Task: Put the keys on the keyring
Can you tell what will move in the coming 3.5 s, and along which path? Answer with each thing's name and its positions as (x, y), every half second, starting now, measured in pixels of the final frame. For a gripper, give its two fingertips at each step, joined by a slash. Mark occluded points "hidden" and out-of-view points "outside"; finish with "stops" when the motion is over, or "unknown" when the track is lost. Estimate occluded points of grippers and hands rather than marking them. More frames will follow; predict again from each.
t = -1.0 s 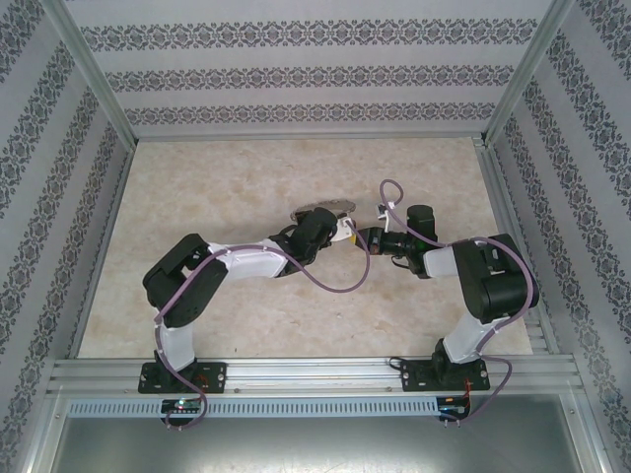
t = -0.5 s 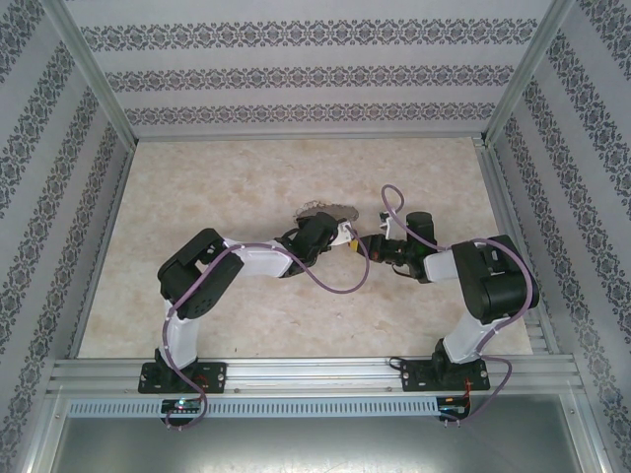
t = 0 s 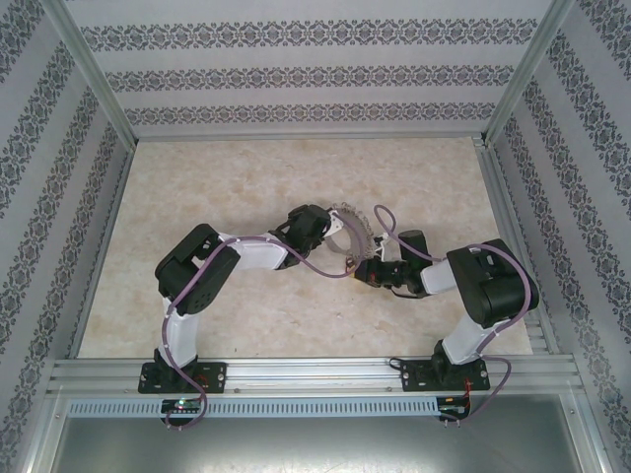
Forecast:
key with red tag: (350, 266) (345, 267) (339, 268) stops
robot's left gripper: (304, 212)/(312, 228) (303, 202)/(316, 219) (275, 169)/(303, 185) (212, 157)/(254, 165) (167, 211)/(205, 210) (183, 230)/(218, 231) (188, 219)/(221, 221) (190, 219)/(223, 220)
robot's right gripper: (350, 273)/(350, 273) (332, 273)/(339, 276) (340, 242)/(350, 245) (402, 186)/(432, 192) (429, 212)/(464, 220) (410, 224)/(443, 225) (409, 214)/(442, 215) (411, 213)/(445, 215)

